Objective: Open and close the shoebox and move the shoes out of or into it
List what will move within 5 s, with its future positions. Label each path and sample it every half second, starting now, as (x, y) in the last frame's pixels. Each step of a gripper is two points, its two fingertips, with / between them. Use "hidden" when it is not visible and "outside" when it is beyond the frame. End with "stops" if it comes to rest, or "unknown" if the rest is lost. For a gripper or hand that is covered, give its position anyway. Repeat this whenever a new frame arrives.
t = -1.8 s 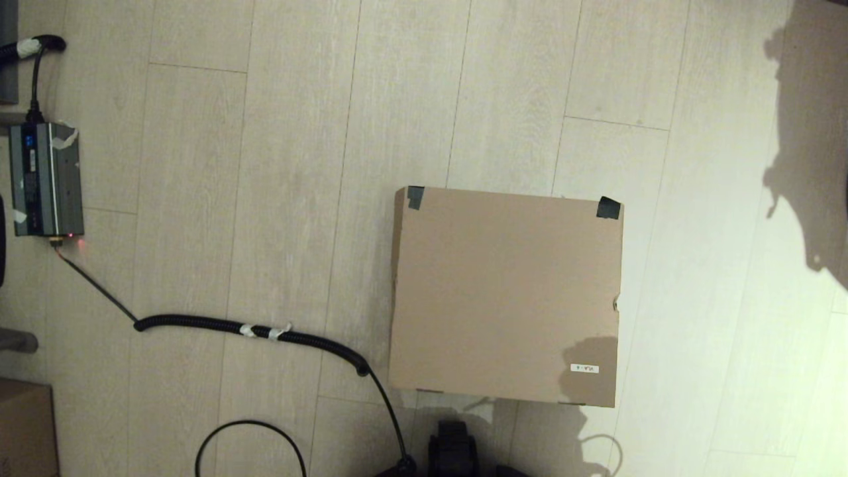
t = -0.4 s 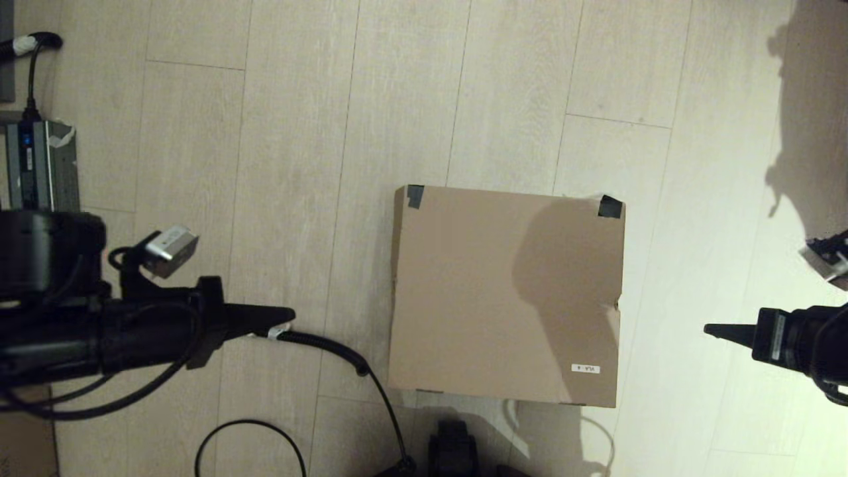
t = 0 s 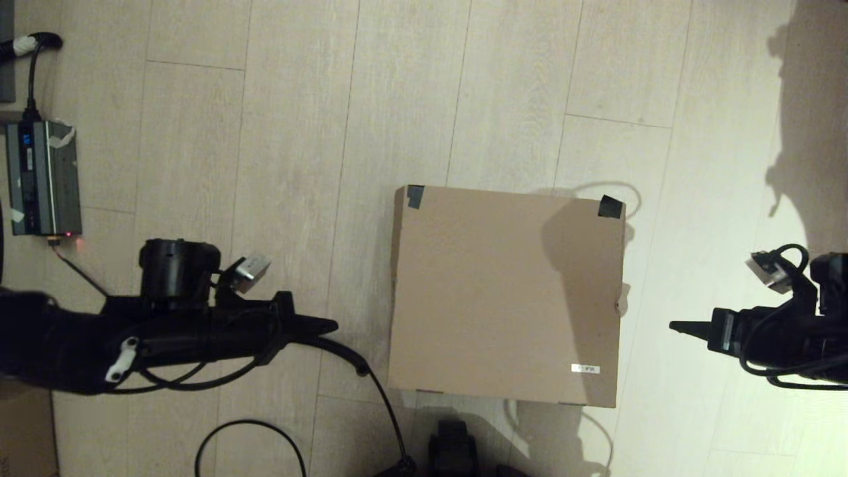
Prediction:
brown cardboard shoebox: (506, 295) (506, 295) (506, 295) (505, 295) (503, 295) (502, 295) (502, 295) (501, 297) (504, 302) (518, 302) (519, 253)
robot's left gripper: (324, 333)/(325, 332) (360, 324)/(361, 323) (363, 327)/(365, 326) (368, 326)/(369, 325) (363, 320)/(364, 320) (361, 320)/(363, 319) (362, 324)/(363, 323) (363, 328)/(364, 327) (363, 325)/(364, 324) (357, 318)/(358, 317) (356, 298)/(358, 297)
robot's right gripper: (672, 327)/(673, 327) (632, 320)/(633, 320) (610, 331)/(611, 332) (612, 326)/(613, 326) (621, 316)/(622, 316) (635, 312)/(636, 312) (605, 317)/(606, 318) (597, 311)/(598, 312) (602, 301)/(602, 302) (614, 281)/(614, 281) (636, 231)/(635, 232)

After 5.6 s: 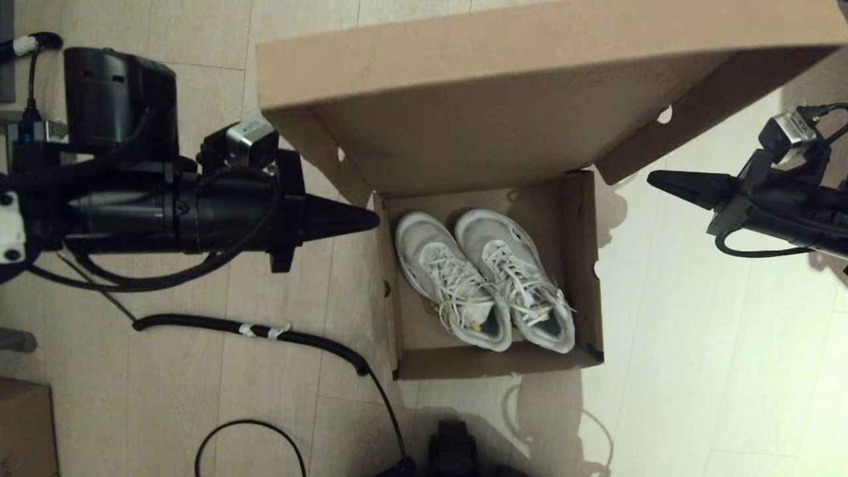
brown cardboard shoebox: (517, 179) (491, 184) (482, 187) (482, 188) (501, 187) (519, 186) stops
white sneaker: (517, 280) (517, 280) (517, 280) (517, 280) (526, 280) (535, 280) (535, 280) (535, 280) (535, 280) (534, 280) (542, 277)
white sneaker: (452, 281) (452, 281) (452, 281) (452, 281) (461, 277) (470, 273) (470, 273) (470, 273) (470, 273) (469, 273) (467, 261)
robot's left gripper: (367, 224)/(368, 222) (354, 151)/(355, 149) (334, 236)/(335, 235) (363, 260)/(365, 260) (390, 226)/(392, 226) (394, 220)/(395, 219) (324, 205)/(326, 204) (314, 196)/(315, 195) (309, 198)/(310, 197) (302, 200)/(304, 199) (295, 189)/(297, 189)
robot's right gripper: (654, 176)/(654, 178) (647, 186)/(648, 187) (599, 203)/(600, 204) (596, 187)/(597, 187) (611, 219)/(613, 219) (602, 263)/(604, 263) (581, 349)/(602, 340) (535, 362)/(577, 341) (504, 363)/(553, 341) (502, 343)/(540, 331) (511, 336)/(536, 328)

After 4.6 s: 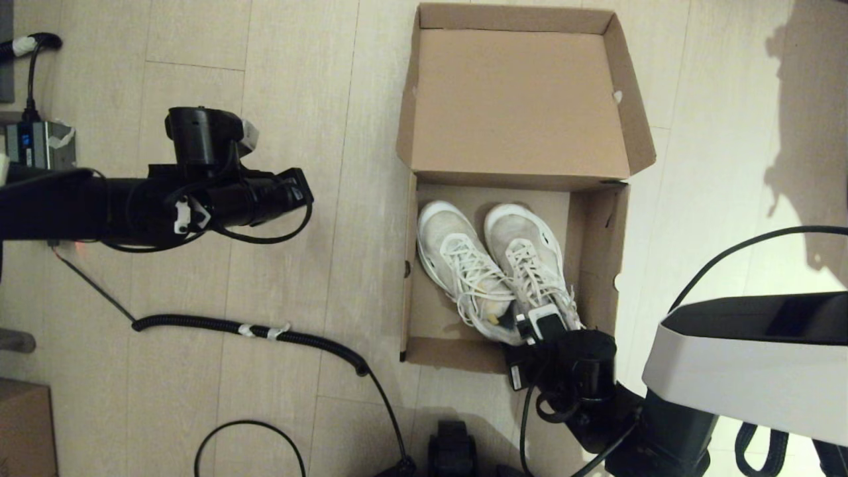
white sneaker: (534, 280) (544, 276) (546, 302) (597, 291) (693, 242) (786, 190) (740, 196) (742, 199) (741, 200) (737, 208) (737, 208)
white sneaker: (469, 273) (467, 259) stops
robot's left gripper: (301, 199)/(303, 198) (292, 184)/(294, 184) (252, 157)/(254, 156) (198, 133)/(201, 132) (192, 143)/(194, 142) (181, 164)/(183, 163) (196, 190)/(198, 189) (209, 204)/(211, 203) (210, 205)/(212, 204) (208, 204)/(210, 203) (195, 198)/(197, 197)
robot's right gripper: (504, 343)/(537, 332) (520, 331)/(535, 326) (534, 341)/(539, 339) (586, 342)/(592, 340) (736, 221)/(742, 221) (790, 223)/(799, 222) (741, 210)/(748, 210) (740, 228)/(746, 227) (732, 239)/(739, 239) (722, 247)/(752, 246) (730, 233)/(784, 236)

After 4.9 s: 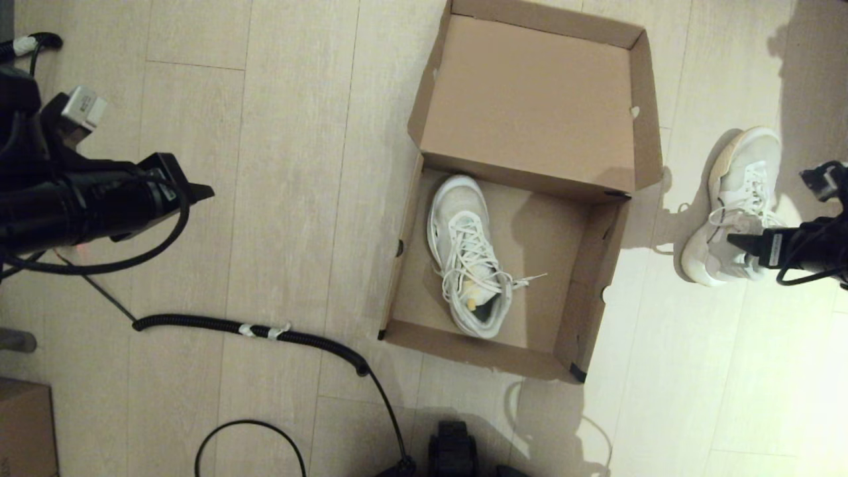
white sneaker: (468, 256) (468, 256) (468, 256) (468, 256) (468, 256) (469, 257) (473, 257) (479, 256) (484, 256) (586, 178) (703, 89)
robot's left gripper: (199, 198)/(200, 197) (187, 202)/(189, 201) (210, 208)/(212, 207) (206, 208)/(208, 207) (207, 213)/(209, 212) (205, 213)/(207, 212) (202, 212)/(204, 211) (194, 200)/(196, 200) (175, 181)/(177, 180) (156, 180)/(158, 179) (145, 190)/(147, 189)
robot's right gripper: (728, 238)/(780, 239) (642, 220)/(692, 236) (552, 273)/(601, 282) (506, 342)/(555, 323) (487, 333)/(537, 312) (478, 316)/(528, 296) (484, 312)/(512, 301) (500, 302)/(506, 300) (515, 304)/(521, 302) (549, 294)/(555, 292) (725, 169)/(727, 173)

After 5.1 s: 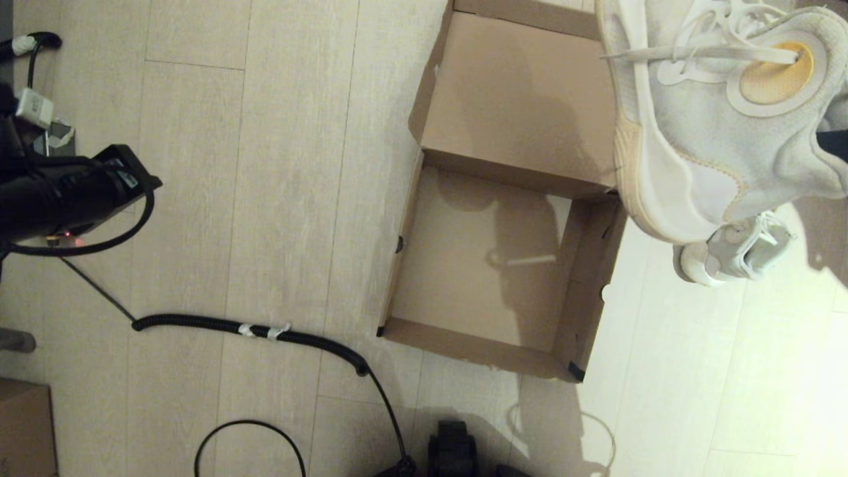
white sneaker: (737, 208) (737, 208) (737, 208) (739, 211) (742, 212) (761, 215) (768, 215) stops
white sneaker: (718, 77) (727, 127) (752, 133) (732, 155) (713, 168) (729, 172) stops
robot's left gripper: (148, 191)/(149, 190) (163, 207)/(165, 206) (167, 221)/(169, 220) (169, 223)/(171, 222) (170, 223)/(172, 222) (171, 225)/(173, 224) (170, 227)/(172, 225) (220, 233)/(222, 232) (317, 266)/(318, 265) (348, 248)/(350, 248) (385, 247)/(387, 247)
robot's right gripper: (744, 151)/(747, 154) (766, 170)/(774, 170) (799, 178)/(808, 180) (759, 190)/(767, 193) (729, 218)/(736, 220) (751, 223)/(758, 225) (752, 221)/(779, 227) (747, 213)/(806, 225) (754, 204)/(832, 217) (734, 209)/(739, 210) (684, 246)/(686, 246)

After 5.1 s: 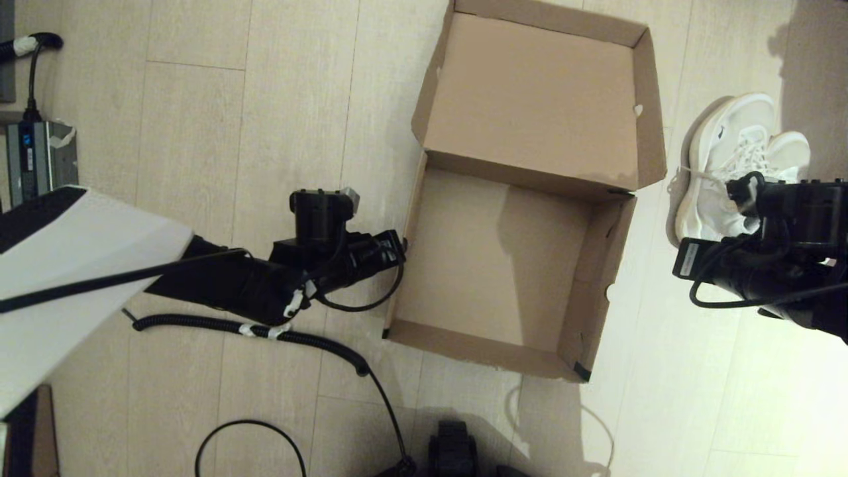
brown cardboard shoebox: (522, 184) (533, 186) (543, 187) stops
robot's left gripper: (394, 250)/(396, 250) (414, 271)/(415, 270) (372, 236)/(373, 235) (374, 172)/(375, 172) (400, 147)/(401, 146) (408, 149)/(409, 149) (404, 149)/(405, 149) (398, 154)/(399, 154) stops
robot's right gripper: (685, 252)/(688, 252) (702, 233)/(704, 234) (696, 207)/(698, 207) (697, 193)/(699, 194) (687, 172)/(687, 173) (687, 158)/(687, 159) (713, 126)/(713, 127) (679, 122)/(679, 123) (647, 140)/(647, 141) (646, 121)/(645, 123) (641, 138)/(640, 139)

